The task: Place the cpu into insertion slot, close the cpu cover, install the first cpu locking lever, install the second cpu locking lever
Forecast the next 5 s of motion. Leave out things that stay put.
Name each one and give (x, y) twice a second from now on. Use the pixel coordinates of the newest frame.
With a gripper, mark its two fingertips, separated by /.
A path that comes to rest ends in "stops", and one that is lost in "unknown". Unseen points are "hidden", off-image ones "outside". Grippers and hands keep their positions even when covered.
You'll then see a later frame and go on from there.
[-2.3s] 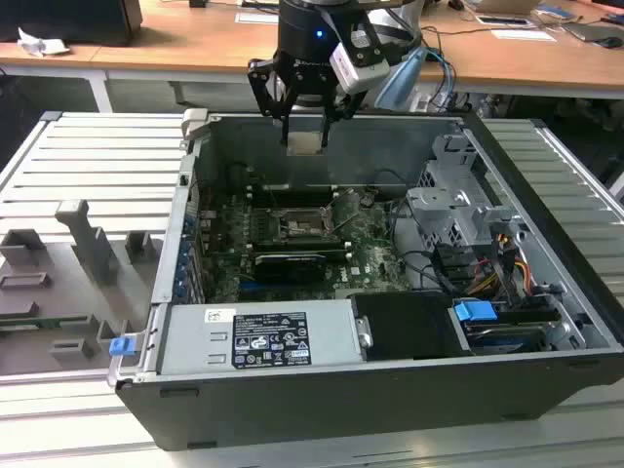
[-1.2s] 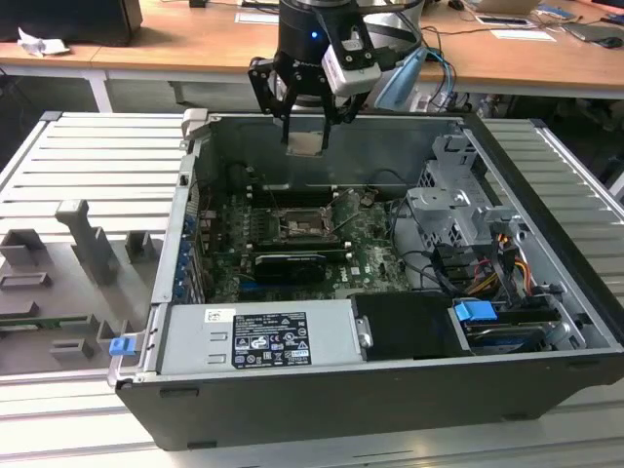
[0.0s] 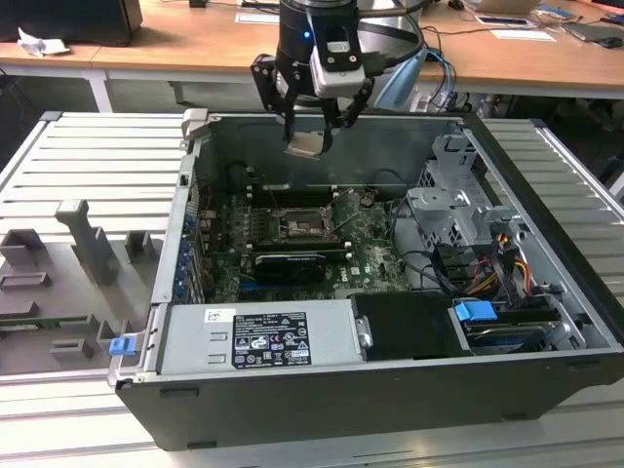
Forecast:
square silver CPU: (305, 145) (306, 146) (306, 146) (307, 146) (308, 146) (308, 147) (308, 149) (309, 150) (309, 152) (308, 158) (308, 164)
gripper: (326, 163)/(294, 156) (327, 164)/(294, 156) (327, 165)/(295, 156) (328, 166)/(296, 156) (328, 167)/(297, 156) (328, 168)/(299, 156) (328, 171)/(301, 156) (328, 173)/(303, 158) (328, 177)/(305, 160) (327, 183)/(307, 165) (325, 190)/(306, 171)

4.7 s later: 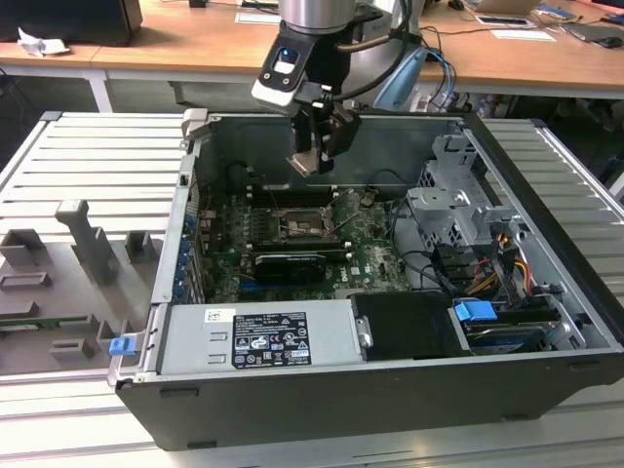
square silver CPU: (308, 161) (308, 167) (307, 173) (307, 178) (308, 182) (308, 184) (308, 185) (308, 186) (308, 187) (308, 190) (307, 193)
gripper: (326, 186)/(307, 167) (324, 192)/(306, 173) (323, 198)/(308, 178) (321, 206)/(311, 185) (320, 210)/(313, 188) (319, 212)/(313, 190) (319, 212)/(313, 190) (319, 213)/(313, 191) (319, 214)/(313, 192) (318, 216)/(313, 194) (317, 221)/(313, 199)

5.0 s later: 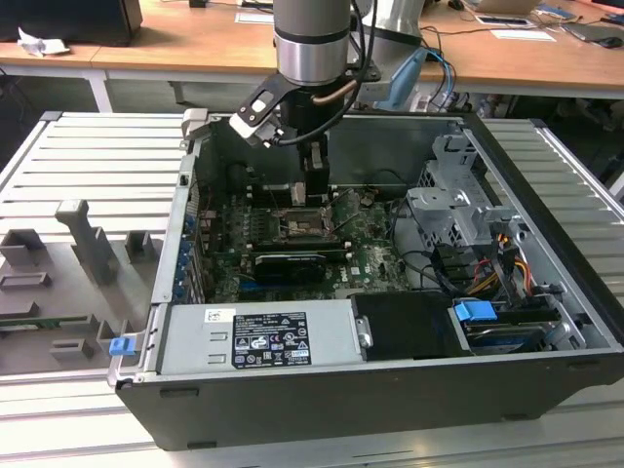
square silver CPU: (307, 193) (306, 198) (305, 202) (305, 205) (305, 208) (305, 211) (305, 214) (304, 216) (304, 219) stops
gripper: (317, 221)/(313, 199) (316, 226)/(313, 204) (316, 228)/(312, 207) (316, 229)/(311, 208) (316, 233)/(311, 212) (315, 237)/(310, 216) (314, 242)/(310, 221) (313, 245)/(309, 223) stops

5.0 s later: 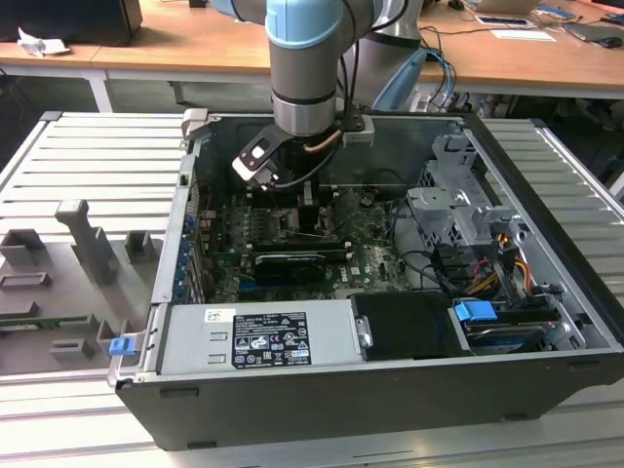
gripper: (311, 246)/(308, 225) (310, 247)/(308, 227) (311, 248)/(308, 227) (311, 248)/(308, 227) (311, 249)/(308, 226) (312, 249)/(308, 225) (312, 245)/(309, 224) (311, 238)/(310, 231) (311, 233)/(311, 233) stops

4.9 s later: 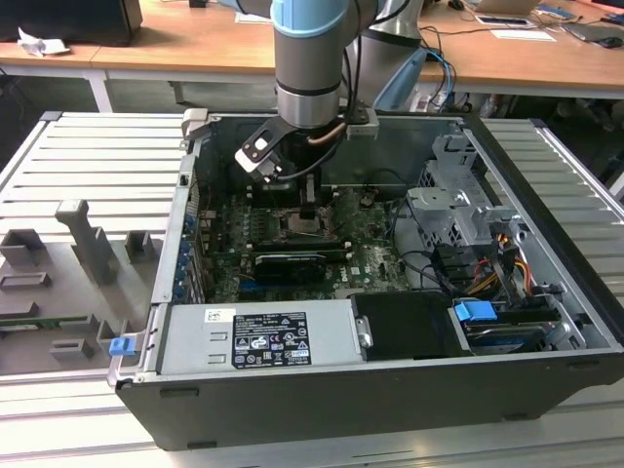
gripper: (311, 231)/(311, 231) (312, 222)/(311, 222) (312, 214)/(312, 213) (313, 207)/(313, 206) (315, 211)/(315, 211) (331, 210)/(331, 209) (344, 210)/(344, 209) (353, 207)/(353, 207) (358, 207)/(358, 206) (365, 206)/(365, 206) (370, 207)/(370, 206)

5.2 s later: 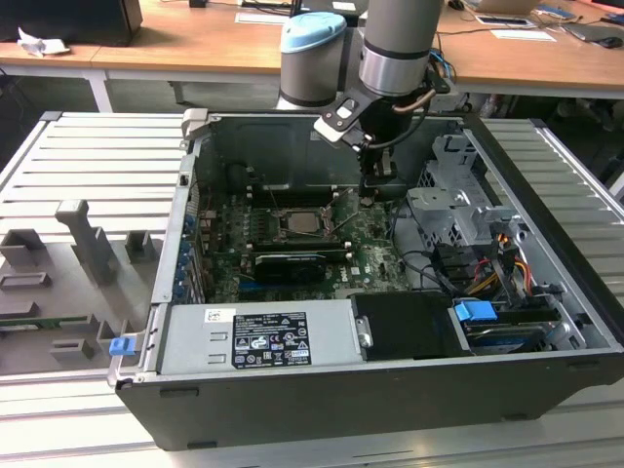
metal CPU socket cover: (340, 206) (338, 205) (336, 205) (333, 205) (328, 207) (321, 212) (314, 216) (307, 221) stops
gripper: (372, 207)/(372, 207) (373, 212)/(373, 211) (370, 212)/(370, 212) (363, 213)/(363, 213) (355, 213)/(355, 213) (345, 215)/(345, 214) (336, 217)/(336, 217) (329, 219)/(329, 219) (322, 220)/(322, 220) (317, 220)/(317, 220) (313, 220)/(313, 220)

